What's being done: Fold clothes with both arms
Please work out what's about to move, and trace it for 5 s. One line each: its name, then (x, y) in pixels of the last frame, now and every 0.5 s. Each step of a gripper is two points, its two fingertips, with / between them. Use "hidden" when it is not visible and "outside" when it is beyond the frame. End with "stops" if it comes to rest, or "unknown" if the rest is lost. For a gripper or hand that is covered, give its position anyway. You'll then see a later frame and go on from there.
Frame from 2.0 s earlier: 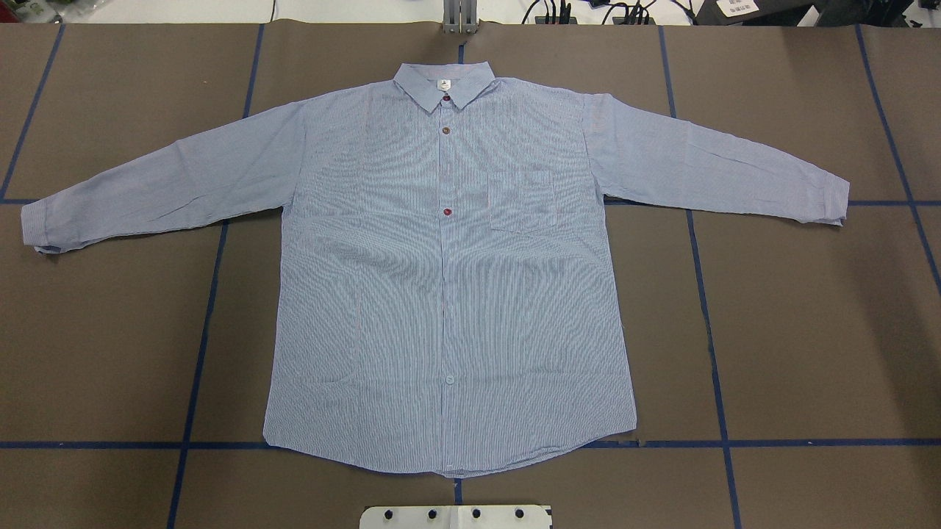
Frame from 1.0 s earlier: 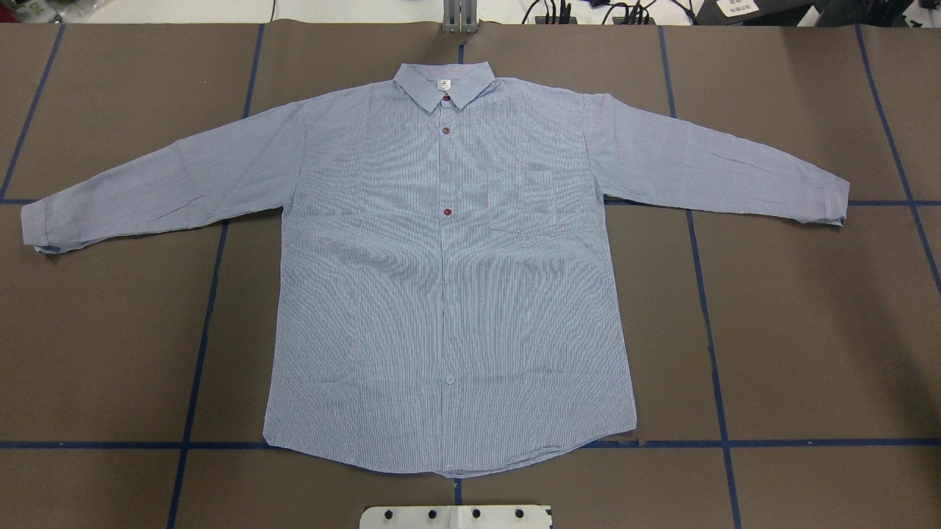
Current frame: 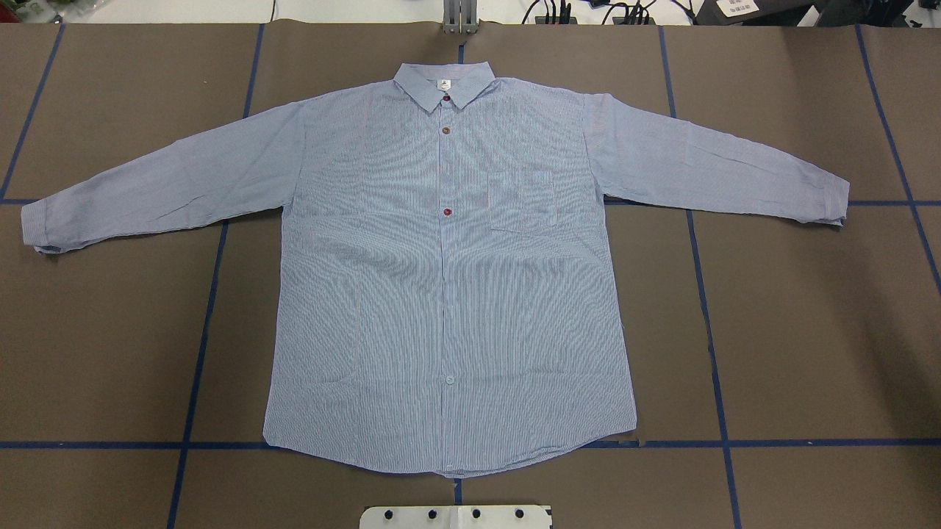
light blue striped shirt: (444, 256) (444, 256) (444, 256) (444, 256) (444, 256) (444, 256) (444, 256) (444, 256) (442, 256) (433, 257) (420, 260)
robot's right gripper: outside (888, 192)/(937, 194) (833, 204)/(880, 208) (823, 204)/(865, 207) (825, 211)/(858, 213) (827, 212)/(854, 214) (827, 213)/(851, 215) (835, 214)/(837, 214) (813, 193)/(814, 193) (693, 130)/(694, 130) (521, 94)/(521, 94)

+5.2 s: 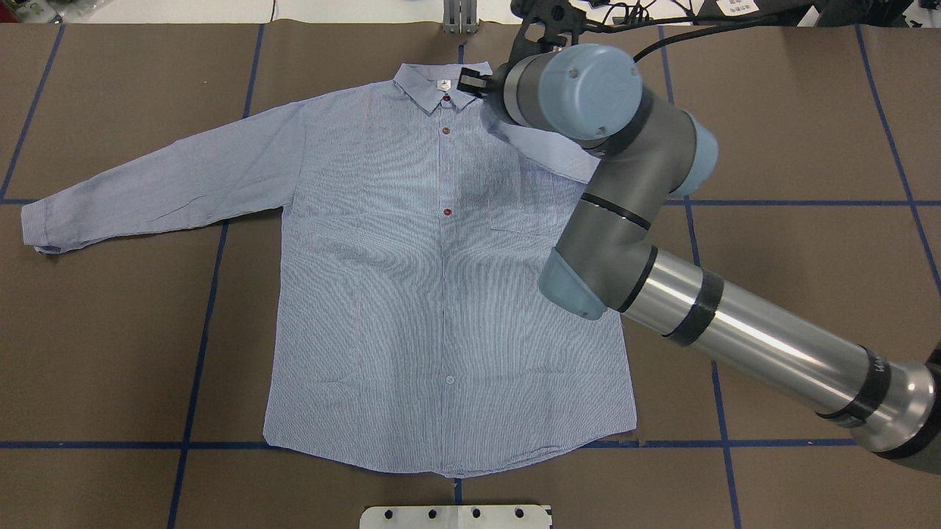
robot's left gripper: outside outside outside outside outside outside outside/(6, 184) outside/(35, 207) (20, 227)/(56, 231) (31, 236)/(62, 238) (38, 240)/(51, 241)
robot's right gripper: (480, 93)/(480, 94) (379, 123)/(379, 123) (355, 170)/(358, 171) (335, 167)/(368, 171) (415, 101)/(473, 106) (590, 66)/(650, 62) (783, 79)/(841, 71) (829, 97)/(889, 88) (835, 101)/(895, 93) stops

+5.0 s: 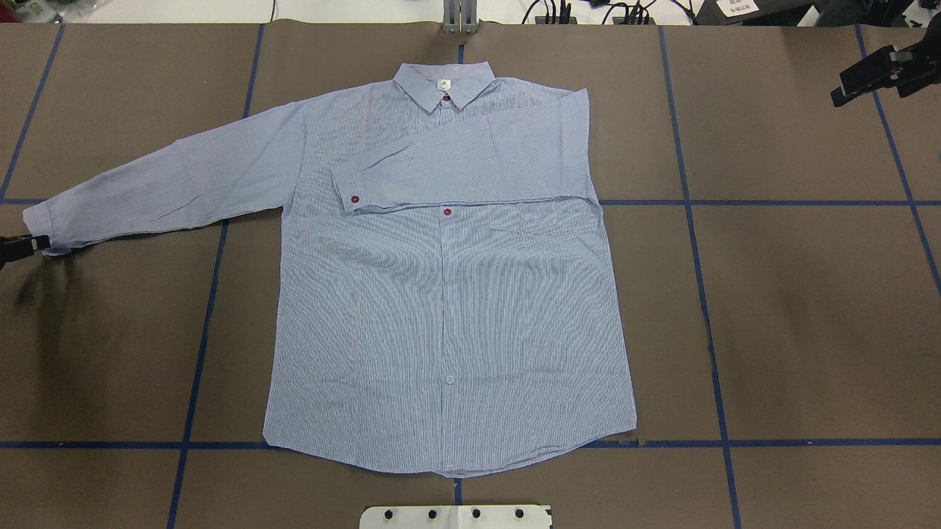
light blue striped shirt: (413, 264) (413, 264) (413, 264) (414, 264) (416, 264) (421, 265) (432, 268) (439, 271) (445, 275) stops
robot's left gripper: (38, 241)/(51, 241) (26, 244)/(51, 245) (28, 244)/(51, 245) (38, 244)/(45, 244) (56, 245)/(56, 245) (105, 206)/(105, 206) (240, 161)/(241, 161) (393, 162)/(394, 162) (458, 182)/(459, 182) (489, 217)/(492, 217) (526, 236)/(551, 236)

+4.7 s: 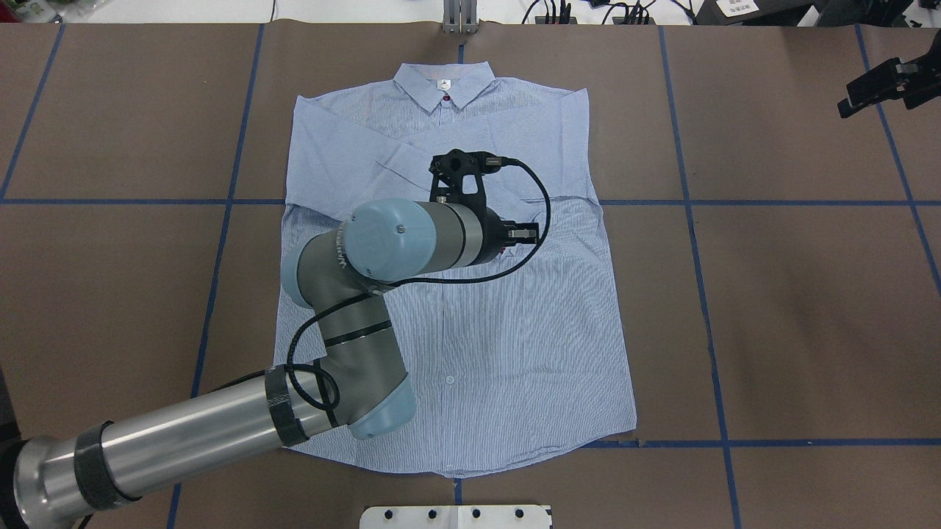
robot's left gripper: (515, 231)/(525, 231) (507, 238)/(553, 238) (437, 245)/(496, 253) (381, 261)/(442, 270) (248, 298)/(307, 311) (213, 362)/(269, 366) (235, 399)/(289, 400) (263, 413)/(291, 414) (265, 419)/(292, 419) (275, 426)/(285, 426) (276, 428)/(282, 428)
robot's right gripper: (843, 111)/(903, 103) (837, 110)/(898, 103) (751, 140)/(815, 144) (653, 227)/(717, 239) (613, 300)/(677, 312) (608, 309)/(672, 322) stops

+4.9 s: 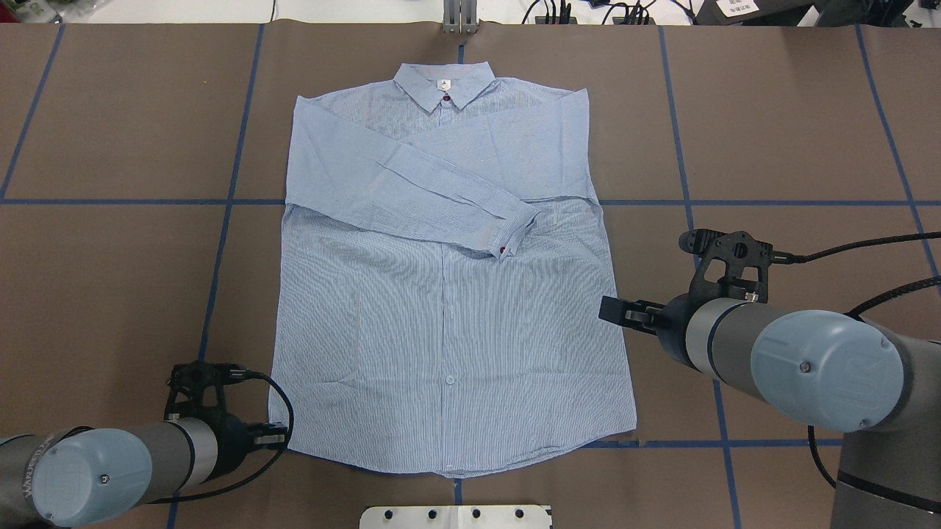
robot's right gripper: (612, 307)/(675, 320) (620, 316)/(683, 329) (629, 350)/(689, 361) (623, 377)/(675, 388) (610, 386)/(650, 397) (608, 395)/(646, 404) (609, 404)/(641, 412) (614, 409)/(645, 417) (621, 414)/(633, 417) (621, 417)/(623, 418) (636, 379)/(638, 380)

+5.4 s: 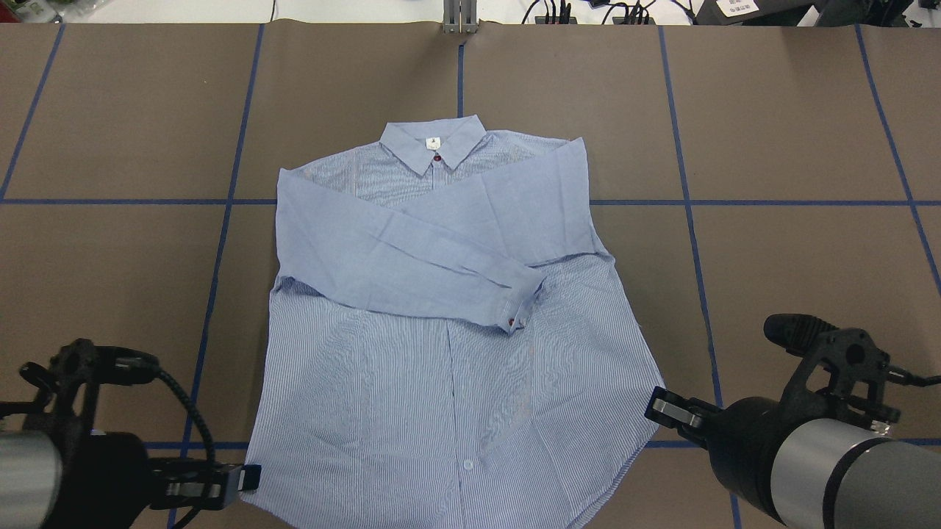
light blue striped shirt: (445, 347) (440, 361) (441, 291) (442, 281) (439, 277) (436, 273) (436, 267) stops
robot's left gripper: (257, 471)/(258, 472) (218, 426)/(220, 426) (241, 321)/(242, 321) (280, 247)/(281, 247) (285, 236)/(286, 236) (286, 238)/(287, 238) (282, 227)/(283, 227) (270, 204)/(271, 204) (257, 197)/(277, 201) (232, 203)/(282, 217) (233, 287)/(281, 297)
robot's right gripper: (655, 399)/(657, 400) (663, 366)/(666, 367) (637, 271)/(639, 272) (604, 207)/(605, 208) (586, 181)/(587, 182) (577, 178)/(579, 178) (582, 170)/(584, 170) (580, 158)/(581, 158) (570, 161)/(593, 165) (570, 155)/(622, 162) (576, 154)/(629, 162)

